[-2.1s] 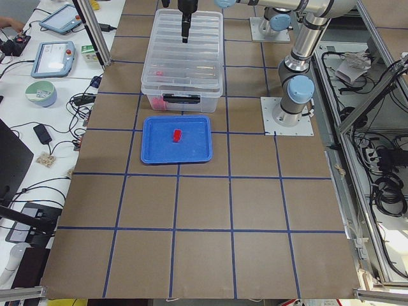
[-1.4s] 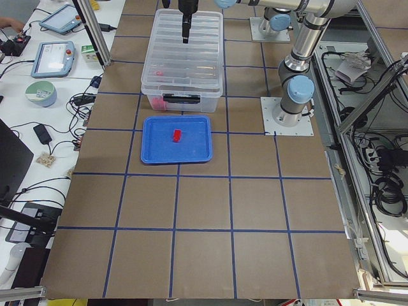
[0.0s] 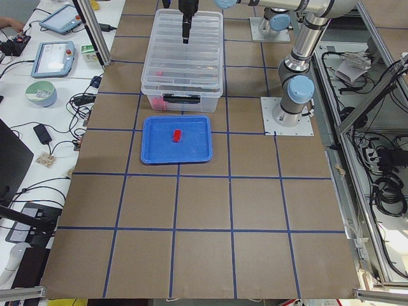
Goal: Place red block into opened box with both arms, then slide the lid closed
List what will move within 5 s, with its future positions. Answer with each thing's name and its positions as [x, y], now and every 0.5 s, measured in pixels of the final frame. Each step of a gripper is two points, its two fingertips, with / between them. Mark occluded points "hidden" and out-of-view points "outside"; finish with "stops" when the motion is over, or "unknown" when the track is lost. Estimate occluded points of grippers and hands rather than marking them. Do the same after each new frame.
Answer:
clear ribbed box lid: [185, 48] [186, 38] [187, 29] [187, 26] [187, 23] stops
robot's left gripper: [186, 44]/[187, 31] [186, 44]/[187, 31] [186, 44]/[187, 31] [186, 44]/[187, 31] [186, 44]/[187, 31] [186, 44]/[187, 31] [182, 46]/[184, 33] [174, 81]/[172, 66] [170, 112]/[165, 97] [175, 135]/[167, 122] [178, 142]/[168, 130]
robot's right gripper: [192, 18]/[191, 9] [192, 13]/[191, 3] [192, 5]/outside [192, 1]/outside outside outside outside outside stops

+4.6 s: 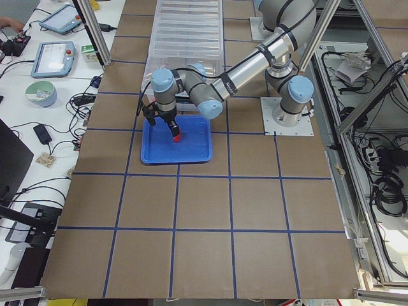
red block: [177, 135] [177, 135] [177, 135] [177, 135] [176, 135] [174, 134] [173, 133] [165, 105] [172, 91] [181, 81] hidden
robot's left gripper: [175, 136]/[167, 123] [178, 142]/[168, 131] [179, 145]/[169, 132] [179, 144]/[170, 133] [183, 143]/[174, 131] [183, 142]/[175, 132] [178, 138]/[174, 133] [171, 113]/[167, 108] [175, 74]/[173, 69] [186, 78]/[185, 74] [189, 88]/[189, 84]

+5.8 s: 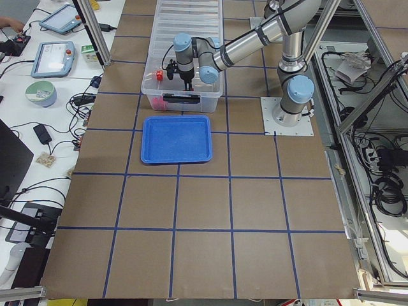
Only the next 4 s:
clear ribbed box lid: [187, 21] [187, 21] [187, 21] [187, 23] [187, 24] [187, 34] [186, 44] [186, 48] [186, 48]
robot's left gripper: [190, 96]/[190, 92] [185, 94]/[185, 82] [180, 66]/[181, 54] [184, 50]/[186, 38] [189, 51]/[190, 39] stops
robot's right gripper: outside outside outside outside outside [187, 4]/outside [186, 11]/[184, 2] [185, 9]/[183, 0] outside

